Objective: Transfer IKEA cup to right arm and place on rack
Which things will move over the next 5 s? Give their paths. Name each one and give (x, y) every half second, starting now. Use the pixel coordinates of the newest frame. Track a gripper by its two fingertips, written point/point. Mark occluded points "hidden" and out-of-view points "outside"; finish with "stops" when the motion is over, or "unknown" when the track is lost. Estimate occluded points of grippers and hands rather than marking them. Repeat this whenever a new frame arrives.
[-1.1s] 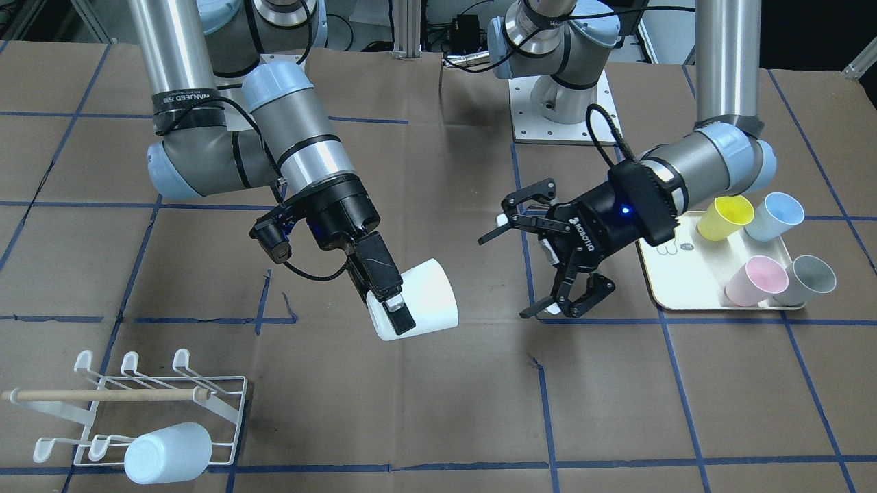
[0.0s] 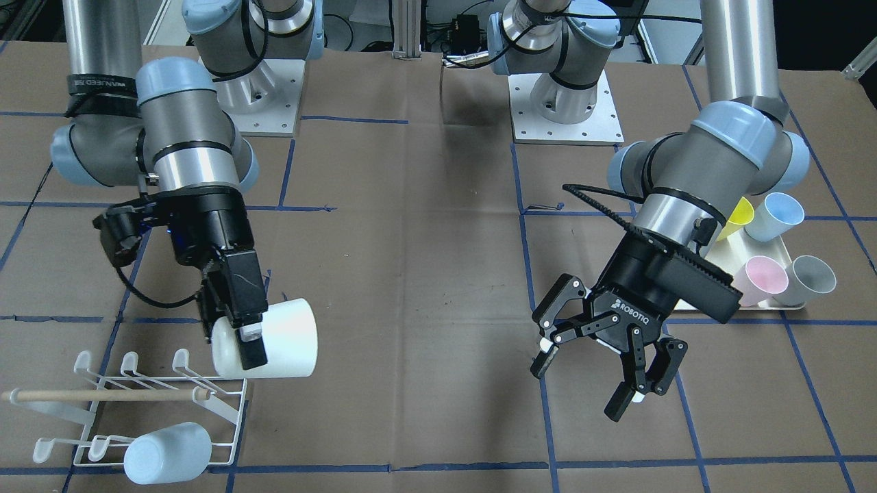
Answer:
white cup: (266, 340) (120, 365) (39, 397) (4, 433) (4, 456) (15, 450) (29, 449) (45, 451) (61, 452) (68, 453) (68, 453)
robot's left gripper: (607, 415)/(539, 375) (627, 340)/(559, 329) (630, 238)/(568, 234) (627, 214)/(563, 210) (624, 205)/(560, 201) (623, 202)/(559, 198) (624, 202)/(560, 198) (634, 202)/(569, 200) stops
robot's right gripper: (262, 364)/(248, 373) (122, 386)/(82, 396) (3, 410)/outside outside outside (20, 479)/outside (34, 473)/outside (41, 465)/outside (34, 449)/outside (111, 373)/(32, 378) (220, 260)/(154, 269)

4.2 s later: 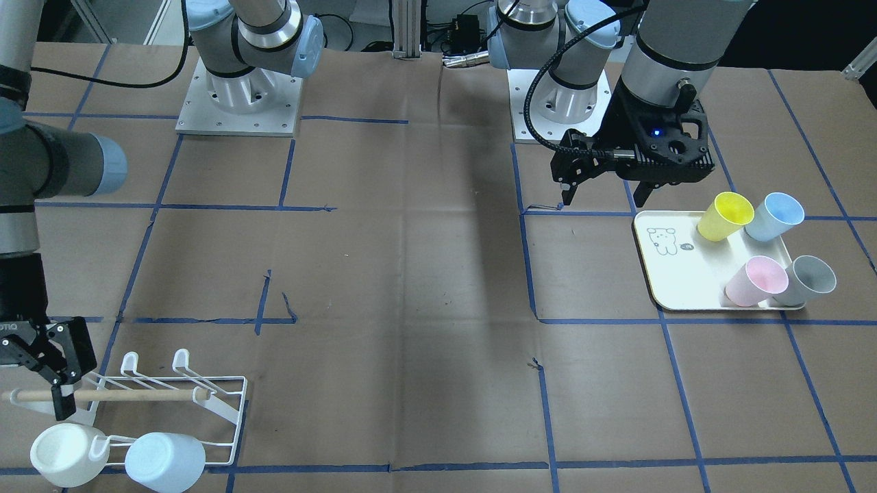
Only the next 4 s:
robot's right gripper: (63, 418)/outside (167, 319)/(94, 326) (246, 213)/(184, 223) (252, 131)/(188, 142) (243, 127)/(178, 131) (263, 140)/(200, 144) stops

